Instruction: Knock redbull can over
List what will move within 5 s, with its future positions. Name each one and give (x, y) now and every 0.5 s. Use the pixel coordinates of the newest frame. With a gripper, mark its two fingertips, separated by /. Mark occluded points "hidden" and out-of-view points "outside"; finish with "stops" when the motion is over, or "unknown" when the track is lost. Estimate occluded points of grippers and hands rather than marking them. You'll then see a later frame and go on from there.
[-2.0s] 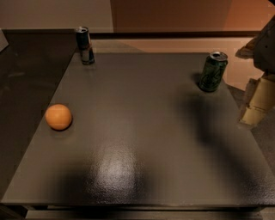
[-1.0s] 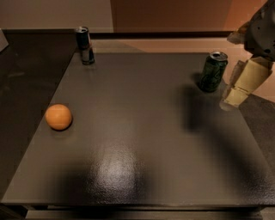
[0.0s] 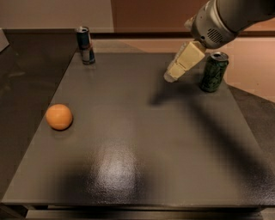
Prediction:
robot gripper: (168, 79)/(186, 25) (147, 69)/(168, 23) (128, 59)/(150, 20) (110, 55)/(133, 19) (92, 50)/(116, 18) (83, 47)/(106, 18) (83, 47)/(107, 19) (82, 54)/(103, 26) (78, 57)/(99, 31) (75, 54)/(94, 32) (71, 52)/(89, 34)

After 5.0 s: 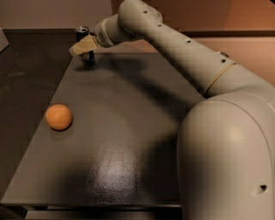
slim blue and silver Red Bull can: (85, 46) (85, 46) (85, 46) (85, 45) (86, 44) (87, 41) (89, 37) (97, 42) (108, 51) (118, 60) (127, 65)
robot gripper: (71, 52)/(89, 34) (69, 51)/(86, 33) (69, 47)/(84, 33) (72, 42)/(83, 34) (75, 38)/(85, 32) (77, 34)/(86, 28) (77, 31)/(87, 24) (85, 36)/(95, 29) (95, 44)/(104, 36) (105, 52)/(114, 43) (113, 58)/(122, 48)

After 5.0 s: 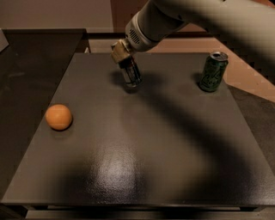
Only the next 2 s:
slim blue and silver Red Bull can: (127, 65) (131, 67) (132, 72) (132, 78) (131, 84)
robot gripper: (113, 58)/(122, 48) (117, 60)/(126, 49) (116, 66)/(127, 53) (112, 74)/(125, 58) (108, 82)/(123, 63)

